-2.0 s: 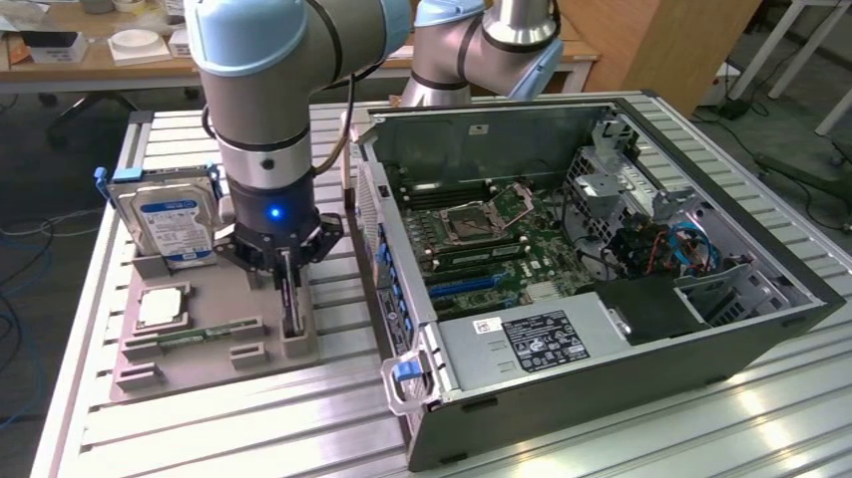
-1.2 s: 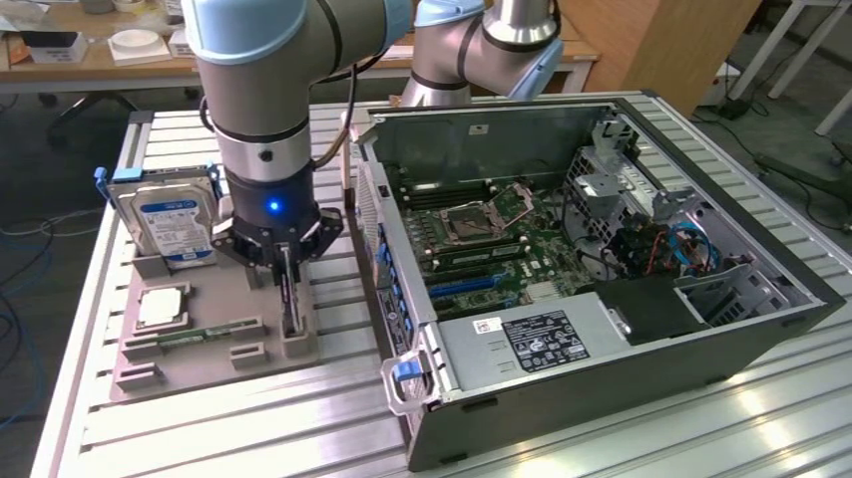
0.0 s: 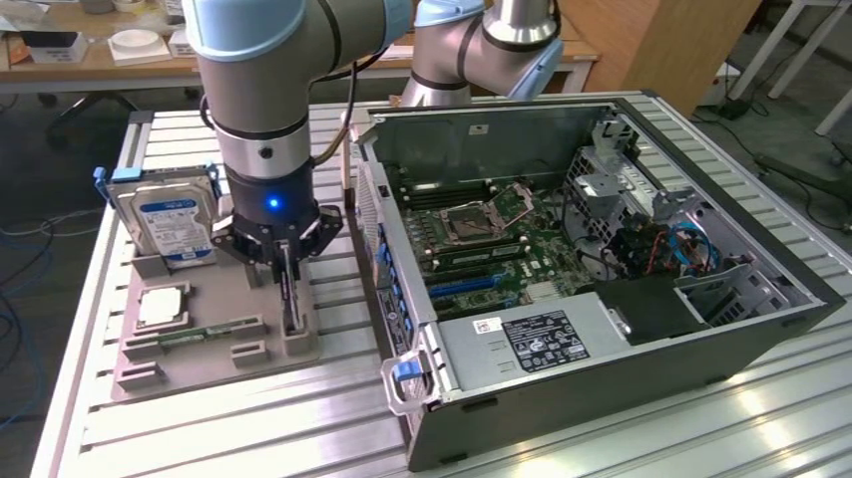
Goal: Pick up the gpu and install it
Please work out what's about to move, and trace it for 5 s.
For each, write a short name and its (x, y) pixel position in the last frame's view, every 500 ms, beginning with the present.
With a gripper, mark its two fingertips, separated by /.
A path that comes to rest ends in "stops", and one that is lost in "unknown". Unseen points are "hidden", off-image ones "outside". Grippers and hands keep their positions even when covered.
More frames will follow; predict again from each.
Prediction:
graphics card: (289, 285) (288, 283) (287, 281) (286, 277) (284, 269) (282, 262) (280, 257) (279, 252) (277, 248) (277, 244) (276, 239)
gripper: (295, 275)/(281, 277) (295, 276)/(281, 278) (295, 273)/(280, 276) (293, 267)/(279, 269) (291, 260)/(277, 262) (290, 251)/(274, 253) (288, 243)/(272, 245) (288, 242)/(272, 244) (287, 238)/(271, 240) (287, 234)/(271, 236) (286, 230)/(270, 232)

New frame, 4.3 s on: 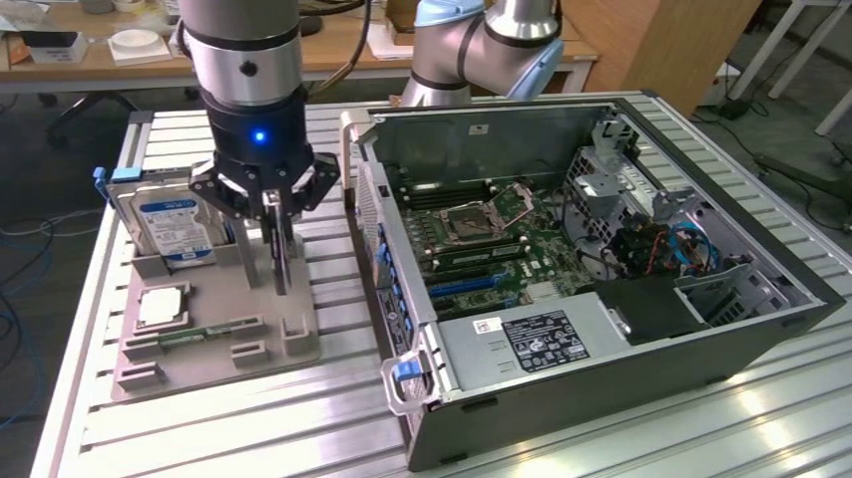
graphics card: (277, 246) (276, 241) (275, 235) (274, 229) (273, 224) (272, 218) (271, 210) (270, 202) (269, 194) (267, 183) (265, 171)
gripper: (287, 236)/(271, 238) (286, 231)/(270, 233) (285, 228)/(269, 230) (285, 223)/(268, 225) (283, 217)/(267, 218) (282, 210)/(266, 212) (281, 203)/(264, 205) (280, 195)/(263, 197) (278, 187)/(261, 189) (277, 178)/(259, 179) (275, 165)/(257, 167)

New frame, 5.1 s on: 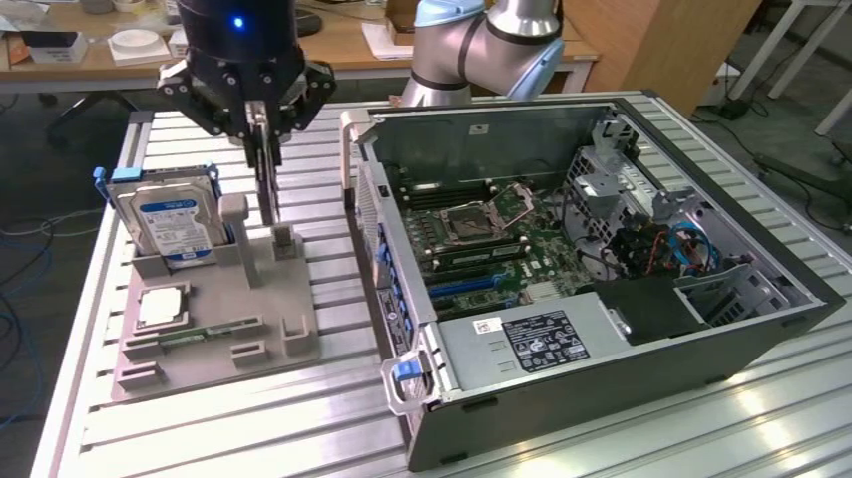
graphics card: (265, 169) (263, 157) (265, 151) (273, 152) (281, 153) (289, 154) (305, 152) (322, 150) (338, 150) (354, 150) (370, 150)
gripper: (274, 162)/(256, 164) (272, 148)/(253, 150) (272, 152)/(253, 154) (273, 161)/(253, 162) (278, 159)/(259, 161) (300, 157)/(281, 158) (319, 155)/(300, 156) (331, 154)/(313, 155) (339, 153)/(321, 155) (350, 153)/(333, 154) (366, 151)/(348, 153)

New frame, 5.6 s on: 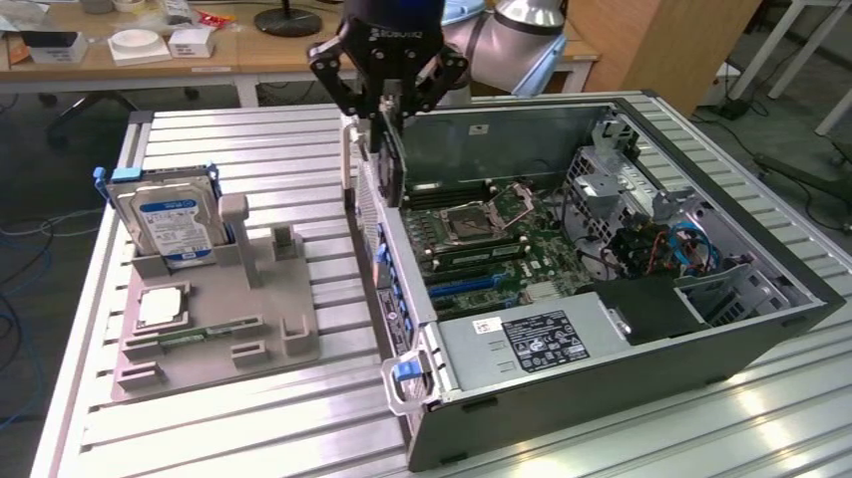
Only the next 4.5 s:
graphics card: (390, 150) (409, 150) (426, 149) (441, 149) (453, 148) (465, 147) (478, 146) (490, 146) (502, 145) (510, 145)
gripper: (392, 150)/(375, 151) (410, 150)/(394, 151) (428, 148)/(412, 150) (437, 148)/(421, 149) (449, 147)/(433, 148) (465, 146)/(450, 147) (481, 145)/(466, 146) (494, 144)/(479, 145) (505, 144)/(490, 145) (515, 143)/(501, 144)

